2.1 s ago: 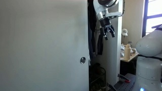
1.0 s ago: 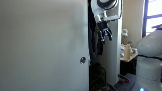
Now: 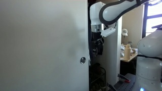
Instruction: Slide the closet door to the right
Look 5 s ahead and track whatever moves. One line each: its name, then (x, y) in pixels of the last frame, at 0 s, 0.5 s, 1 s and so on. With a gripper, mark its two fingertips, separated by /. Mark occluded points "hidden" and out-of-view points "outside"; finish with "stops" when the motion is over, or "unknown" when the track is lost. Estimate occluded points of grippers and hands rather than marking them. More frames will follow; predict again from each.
white sliding closet door: (44, 45) (44, 45) (44, 45) (44, 45) (44, 45) (44, 45) (44, 45) (44, 45) (45, 45) (46, 45) (48, 45)
gripper: (101, 48)/(95, 53) (99, 49)/(93, 53) (98, 53)/(92, 58) (95, 55)/(89, 61) (91, 55)/(86, 61) (90, 56)/(84, 62) (89, 56)/(83, 62) (89, 57)/(83, 63) (91, 57)/(85, 62) (94, 56)/(89, 61) (98, 55)/(92, 61)

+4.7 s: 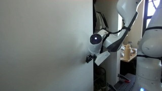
white sliding closet door: (47, 45) (48, 45) (50, 45) (51, 45) stops
gripper: (96, 56)/(90, 61) (99, 55)/(94, 60) (106, 53)/(101, 59) (108, 52)/(104, 58) (109, 53)/(104, 58) (111, 51)/(107, 56) (112, 51)/(109, 57) (112, 51)/(110, 58) (112, 49)/(111, 55) (114, 45)/(113, 49) (116, 42)/(116, 46)

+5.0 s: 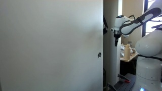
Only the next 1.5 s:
gripper: (116, 42)/(116, 46) (116, 42)/(115, 46) (115, 43)/(115, 45) (119, 40)/(120, 40)

